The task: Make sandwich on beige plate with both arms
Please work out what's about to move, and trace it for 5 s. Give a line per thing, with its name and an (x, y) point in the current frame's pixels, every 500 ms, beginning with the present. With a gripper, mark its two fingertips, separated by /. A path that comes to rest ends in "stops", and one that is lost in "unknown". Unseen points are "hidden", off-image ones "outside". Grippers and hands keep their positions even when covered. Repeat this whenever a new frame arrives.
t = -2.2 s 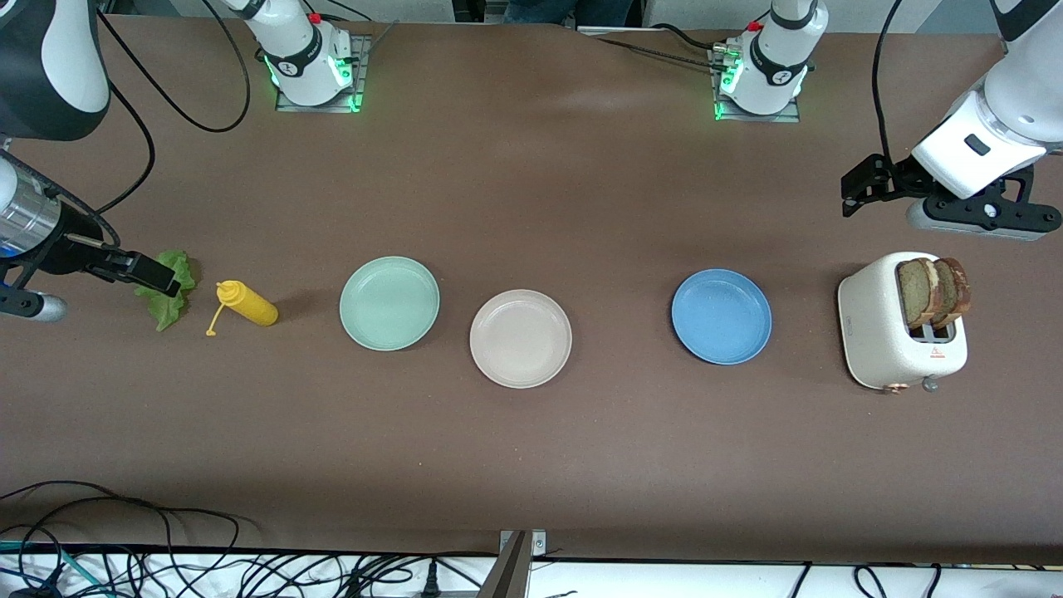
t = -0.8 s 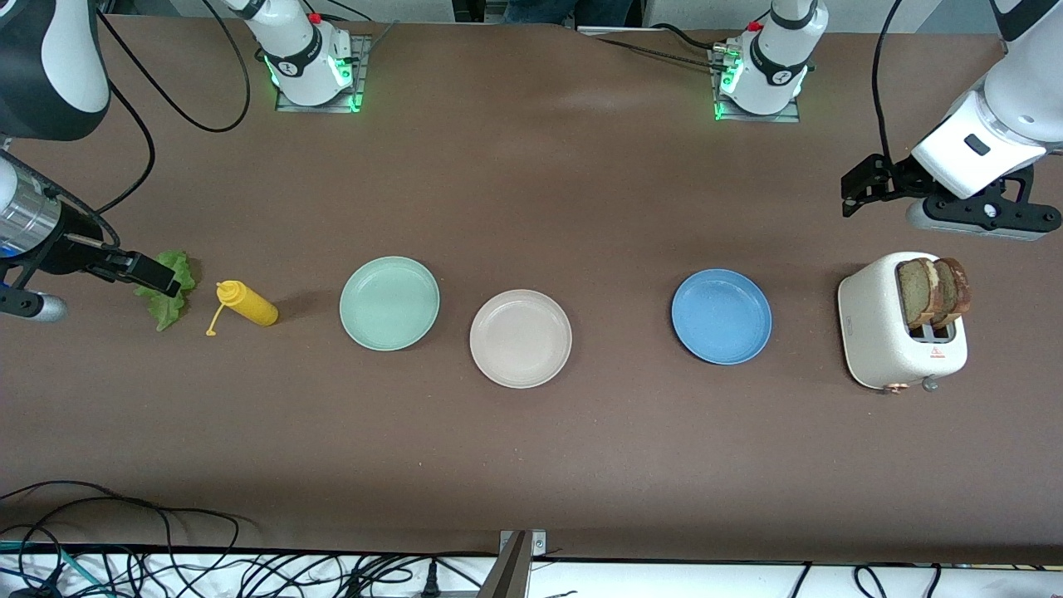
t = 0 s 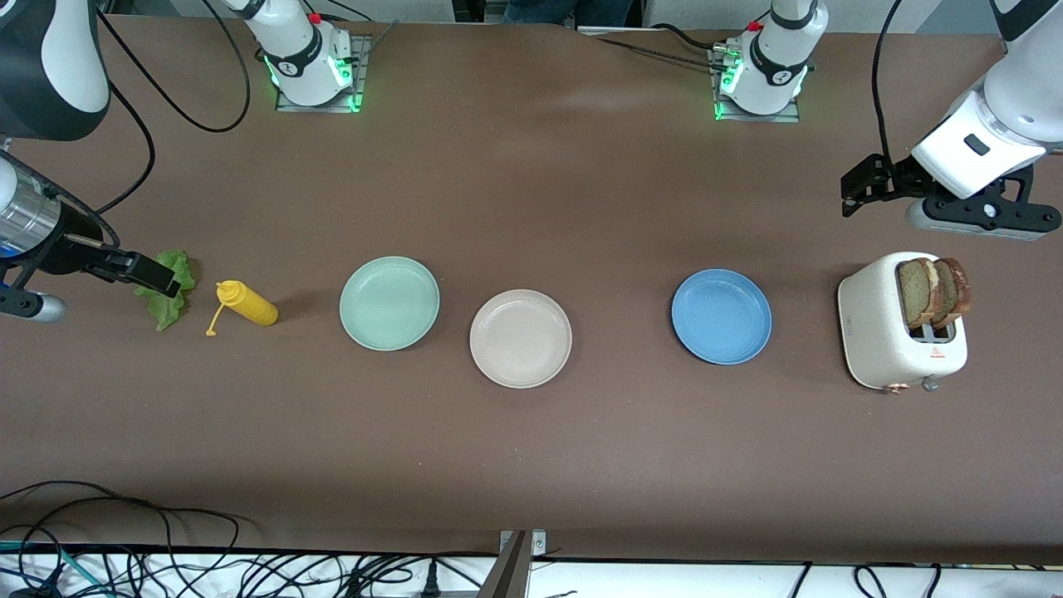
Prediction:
brown bread slice: (915, 294) (915, 294) (915, 294) (915, 294) (915, 294) (915, 294) (915, 294) (915, 294) (914, 291) (897, 272) (838, 259)
robot's left gripper: (847, 210)/(915, 218) (847, 210)/(915, 218) (848, 213)/(915, 221) (884, 246)/(945, 246) (900, 279)/(957, 283) (888, 292)/(943, 296) (886, 290)/(932, 294) (900, 290)/(925, 292) (914, 290)/(922, 290) (915, 262)/(921, 263) (851, 244)/(858, 245)
robot's right gripper: (117, 277)/(172, 291) (117, 277)/(172, 291) (116, 277)/(171, 291) (117, 278)/(172, 292) (117, 278)/(172, 292) (117, 278)/(172, 292) (111, 278)/(166, 293) (103, 281)/(158, 297) (103, 281)/(158, 297) (102, 280)/(157, 297) (96, 257)/(151, 275)

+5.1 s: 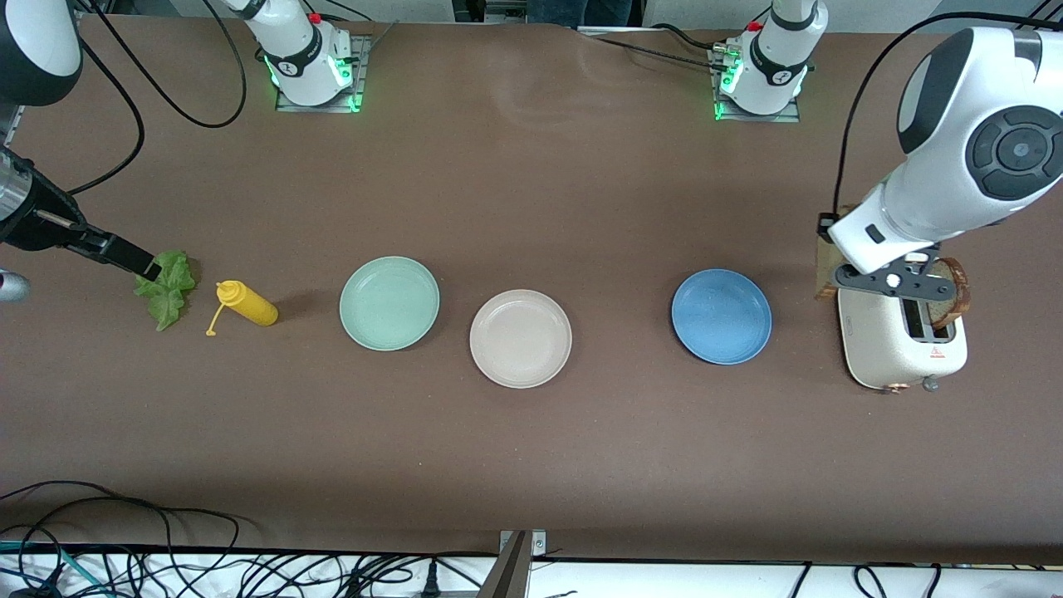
brown bread slice: (830, 257) (713, 270) (596, 283) (547, 298) (532, 314) (520, 328) (524, 332) stops
robot's left gripper: (840, 242)/(847, 243) (719, 244)/(725, 246) (592, 269)/(597, 271) (528, 306)/(532, 307) (532, 320)/(535, 321) (530, 324)/(537, 327) (534, 326)/(561, 339) (582, 315)/(611, 333) (631, 309)/(662, 331) (694, 301)/(738, 326) (784, 280)/(846, 302)
robot's right gripper: (99, 255)/(153, 274) (112, 255)/(164, 276) (102, 250)/(155, 273) (96, 249)/(149, 272) (104, 250)/(157, 272) (103, 250)/(156, 272) (100, 253)/(152, 276) (80, 259)/(136, 281) (75, 282)/(127, 297) (114, 284)/(161, 295) (118, 294)/(163, 302)

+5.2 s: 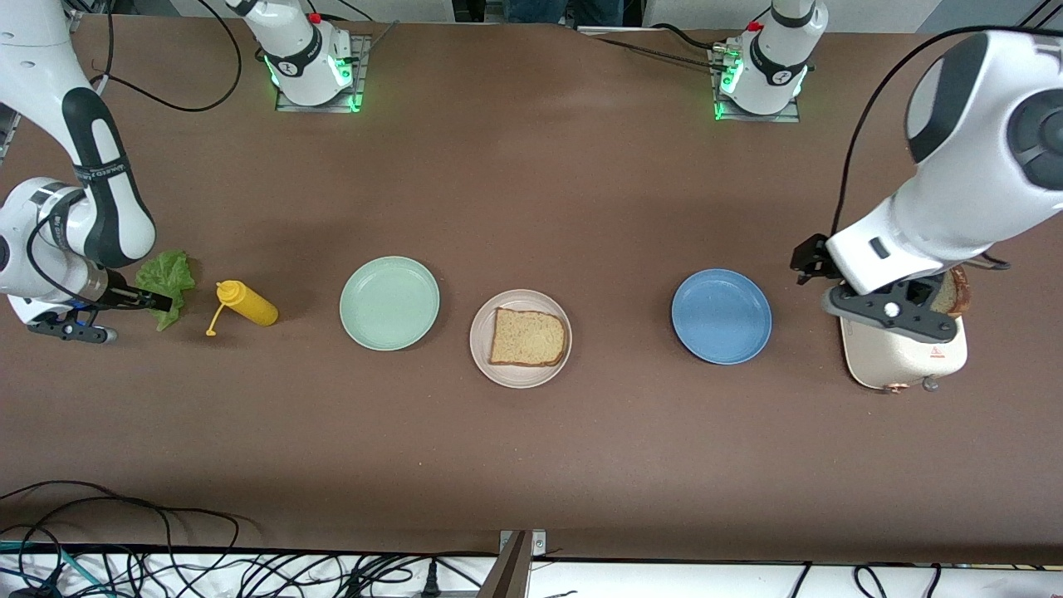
green lettuce leaf: (166, 287) (166, 287) (168, 284) (166, 284) (133, 264) (115, 249) (218, 283) (321, 317) (411, 346) (486, 358) (517, 353)
robot's left gripper: (803, 278)/(869, 298) (851, 264)/(921, 279) (850, 258)/(917, 259) (854, 257)/(921, 261) (852, 257)/(919, 261) (850, 256)/(917, 260) stops
robot's right gripper: (122, 297)/(166, 305) (136, 299)/(176, 310) (144, 299)/(165, 306) (153, 304)/(154, 304) (122, 301)/(123, 301) (91, 266)/(92, 266) (190, 284)/(191, 284) (308, 339)/(308, 340) (379, 369)/(379, 370) (466, 379)/(466, 380) (490, 368)/(490, 369)

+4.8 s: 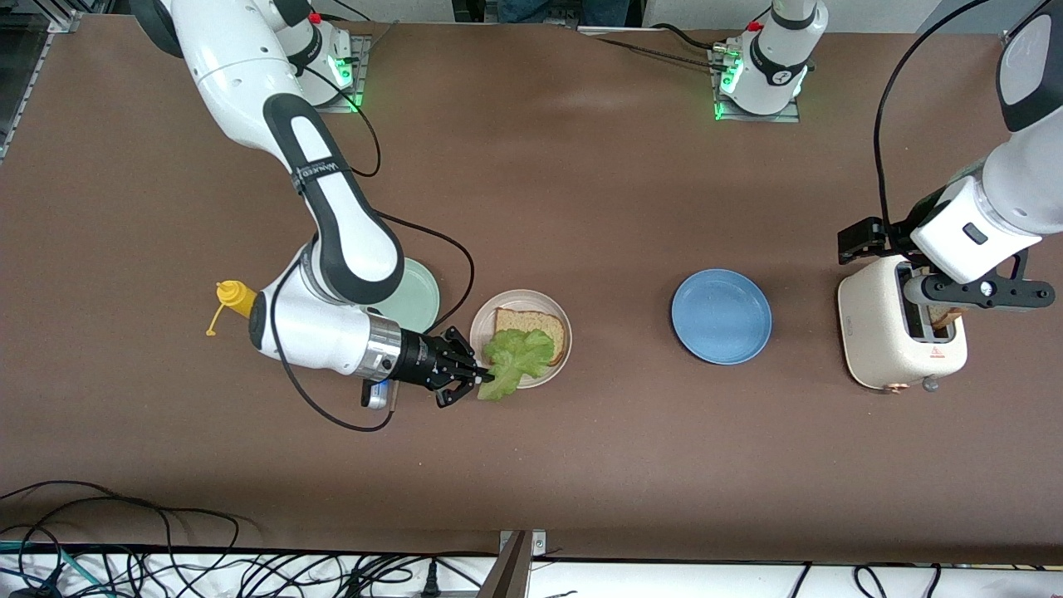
green lettuce leaf: (517, 359) (517, 347) (518, 342) (519, 337) stops
robot's right gripper: (490, 375)/(490, 376) (492, 362)/(492, 363) (502, 348)/(502, 349) (499, 347)/(499, 348) (498, 344)/(499, 350) (493, 332)/(498, 363) (433, 323)/(449, 367) (292, 288)/(325, 324) (169, 271)/(212, 283) (113, 278)/(160, 268) (103, 305)/(148, 280)

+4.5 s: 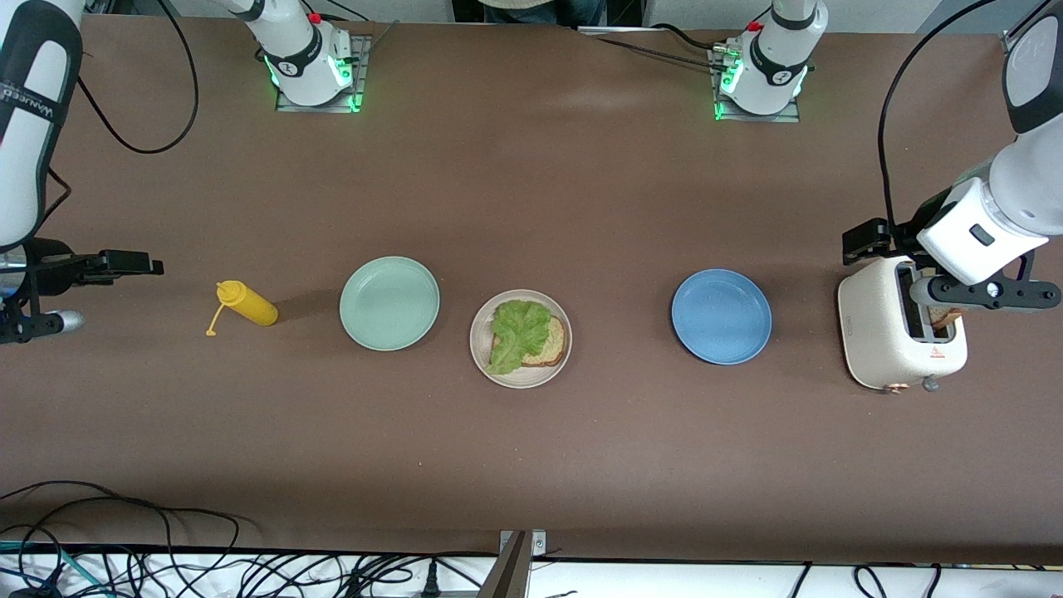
yellow mustard bottle: (247, 304) (247, 304) (247, 304) (247, 304) (247, 304) (247, 304) (247, 304) (247, 305) (241, 320) (240, 342) (273, 361)
robot's right gripper: (114, 276)/(161, 267) (103, 304)/(148, 280) (121, 298)/(165, 269) (159, 305)/(198, 271) (183, 308)/(219, 275) (202, 303)/(233, 271) (222, 313)/(253, 281) (232, 325)/(263, 293) (251, 330)/(265, 315) (248, 360)/(259, 351) (276, 375)/(283, 369)

